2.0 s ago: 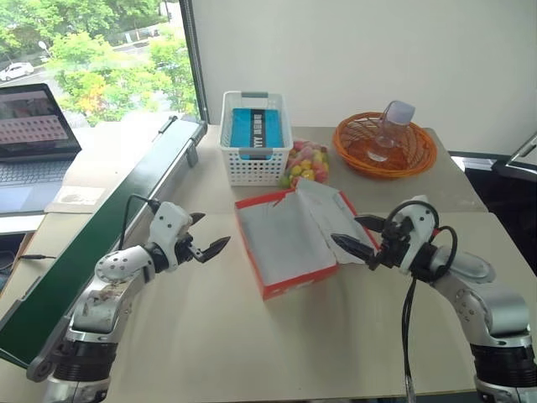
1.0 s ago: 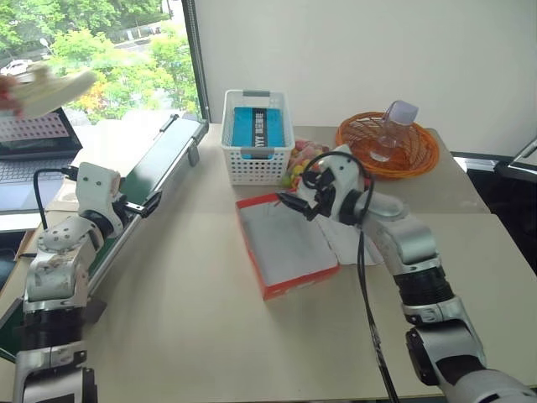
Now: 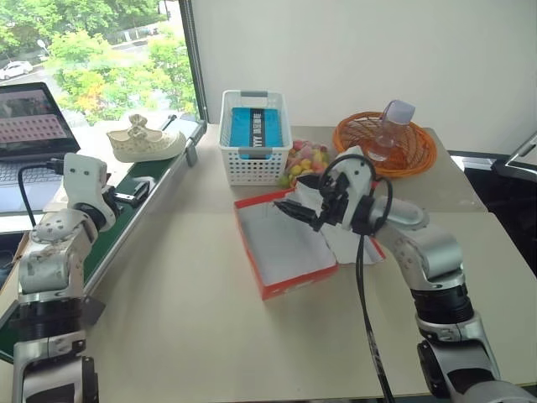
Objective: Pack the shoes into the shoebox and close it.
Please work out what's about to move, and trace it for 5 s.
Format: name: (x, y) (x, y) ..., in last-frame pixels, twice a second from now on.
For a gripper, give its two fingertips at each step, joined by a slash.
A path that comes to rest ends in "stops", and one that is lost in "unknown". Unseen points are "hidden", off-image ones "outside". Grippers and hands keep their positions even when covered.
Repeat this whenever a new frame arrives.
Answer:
white shoe: (146, 143) (124, 169) (107, 195) (128, 187) (245, 167) (310, 184) (301, 191) (310, 179) (312, 181) (312, 194) (315, 227)
red shoebox with hinged lid: (300, 238) (300, 238) (300, 238) (300, 238) (300, 238) (300, 238) (300, 238) (300, 238) (300, 238) (303, 237) (314, 233)
left gripper: (149, 182)/(110, 174) (119, 186)/(82, 180) (119, 188)/(93, 180) (121, 176)/(114, 175) (241, 151)/(232, 151) (309, 165)/(300, 159) (318, 167)/(311, 158) (323, 162)/(315, 151) (296, 179)/(288, 157) (247, 201)/(240, 174) (251, 212)/(243, 184)
right gripper: (274, 202)/(297, 179) (268, 202)/(291, 178) (269, 202)/(291, 178) (272, 201)/(295, 176) (298, 162)/(323, 151) (327, 145)/(336, 157) (312, 196)/(322, 200) (302, 190)/(312, 198) (308, 193)/(317, 200) (312, 206)/(320, 210) (315, 238)/(322, 234)

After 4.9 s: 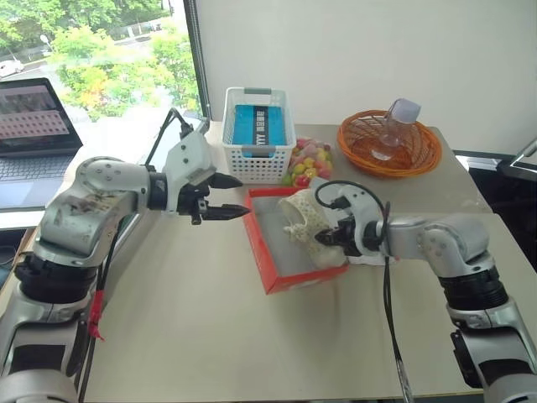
white shoe: (312, 227) (322, 228) (316, 232) (307, 236) stops
white shoe: hidden hidden hidden hidden hidden (12, 120) (75, 132) (138, 143) (144, 158) (143, 168) (141, 178)
red shoebox with hinged lid: (310, 235) (324, 228) (321, 230) (312, 235) stops
left gripper: (251, 211)/(243, 183) (250, 214)/(241, 188) (249, 214)/(240, 188) (249, 213)/(239, 188) (224, 211)/(206, 190) (176, 207)/(140, 194) (161, 203)/(124, 192) (146, 200)/(108, 191) (126, 200)/(94, 191) (126, 204)/(99, 196) (125, 207)/(104, 201)
right gripper: (315, 237)/(321, 234) (317, 242)/(324, 235) (311, 230)/(321, 216) (302, 215)/(316, 193) (284, 205)/(300, 180) (259, 214)/(274, 184) (251, 211)/(267, 182) (242, 209)/(261, 179) (242, 207)/(261, 178) (245, 206)/(265, 177) (249, 204)/(269, 176)

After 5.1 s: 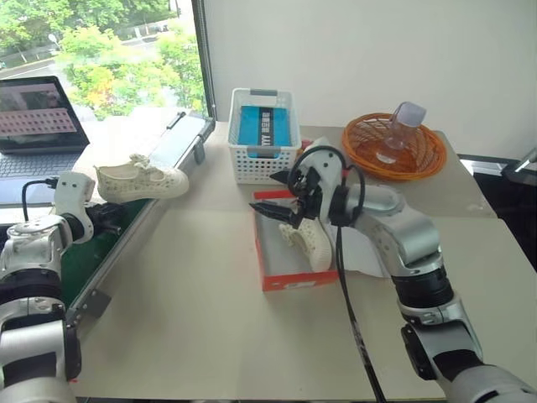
white shoe: (141, 181) (170, 208) (198, 244) (215, 266) (215, 266) (215, 266) (215, 215) (213, 149) (258, 155) (298, 160) (303, 163)
left gripper: (125, 208)/(105, 202) (157, 206)/(135, 200) (188, 210)/(164, 201) (216, 244)/(191, 231) (210, 273)/(185, 255) (209, 275)/(193, 261) (201, 219)/(191, 215) (196, 154)/(187, 154) (239, 160)/(231, 158) (277, 164)/(268, 161) (285, 171)/(267, 164)
right gripper: (249, 204)/(269, 175) (248, 204)/(268, 176) (248, 204)/(268, 176) (249, 205)/(269, 176) (250, 205)/(270, 177) (252, 203)/(274, 176) (266, 169)/(282, 160) (284, 126)/(292, 139) (296, 127)/(304, 141) (307, 129)/(314, 142) (311, 138)/(318, 148)

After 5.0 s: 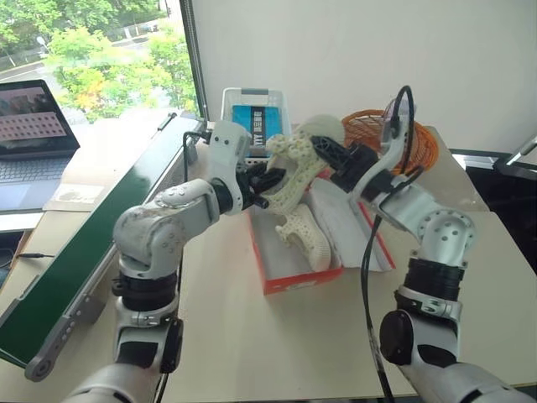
white shoe: (307, 238) (307, 238) (307, 238) (313, 238) (319, 239) (327, 238) (335, 238) (331, 236) (329, 236) (329, 236) (327, 240)
white shoe: (303, 163) (308, 166) (293, 226) (294, 233) (295, 240) (300, 244) (308, 244) (301, 240) (299, 239) (299, 239) (299, 245)
red shoebox with hinged lid: (312, 237) (312, 237) (312, 237) (317, 237) (322, 237) (327, 238) stops
left gripper: (285, 171)/(267, 164) (250, 180)/(231, 162) (245, 202)/(226, 185) (244, 208)/(224, 191) (243, 214)/(223, 196) (247, 228)/(229, 208) (256, 236)/(239, 214) (260, 237)/(244, 215) (254, 236)/(239, 214) (246, 236)/(231, 213) (244, 234)/(230, 210)
right gripper: (311, 138)/(318, 148) (315, 141)/(323, 149) (287, 201)/(298, 203) (290, 211)/(300, 210) (293, 220)/(302, 217) (297, 228)/(305, 219) (307, 232)/(310, 209) (303, 219)/(316, 196) (301, 206)/(314, 191) (294, 210)/(301, 205) (287, 224)/(293, 220)

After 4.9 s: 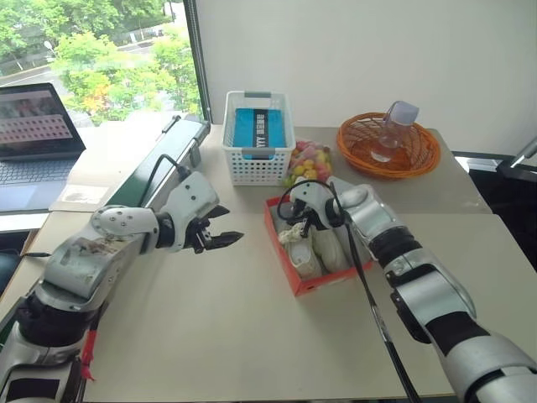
red shoebox with hinged lid: (331, 236) (331, 236) (331, 236) (331, 236) (331, 236) (331, 236) (345, 224) (322, 235) (317, 239) (315, 242) (314, 243)
left gripper: (244, 234)/(230, 211) (243, 233)/(228, 209) (255, 226)/(244, 201) (274, 221)/(267, 196) (270, 217)/(266, 191) (261, 217)/(255, 190) (258, 216)/(251, 189) (252, 218)/(243, 192) (248, 223)/(238, 198) (242, 230)/(231, 206) (239, 237)/(227, 213)
right gripper: (287, 222)/(293, 218) (286, 233)/(292, 228) (319, 188)/(325, 185) (393, 256)/(401, 253) (399, 287)/(405, 286) (382, 267)/(388, 265) (413, 235)/(421, 232) (354, 216)/(360, 222) (309, 215)/(316, 214) (297, 225)/(304, 221) (294, 232)/(300, 228)

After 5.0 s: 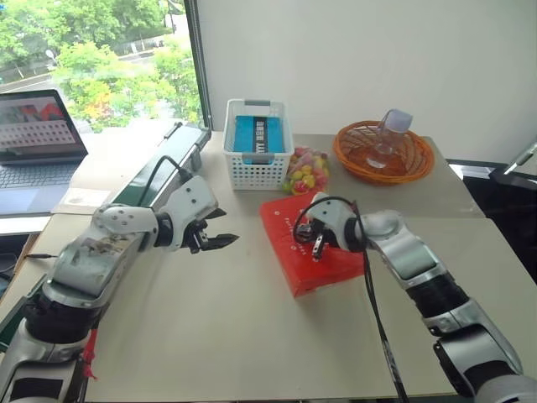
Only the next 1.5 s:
left gripper: (239, 237)/(227, 213) (252, 249)/(242, 224) (252, 256)/(237, 236) (244, 274)/(228, 256)
right gripper: (294, 232)/(300, 228) (310, 238)/(324, 203) (369, 254)/(397, 231) (375, 280)/(404, 266)

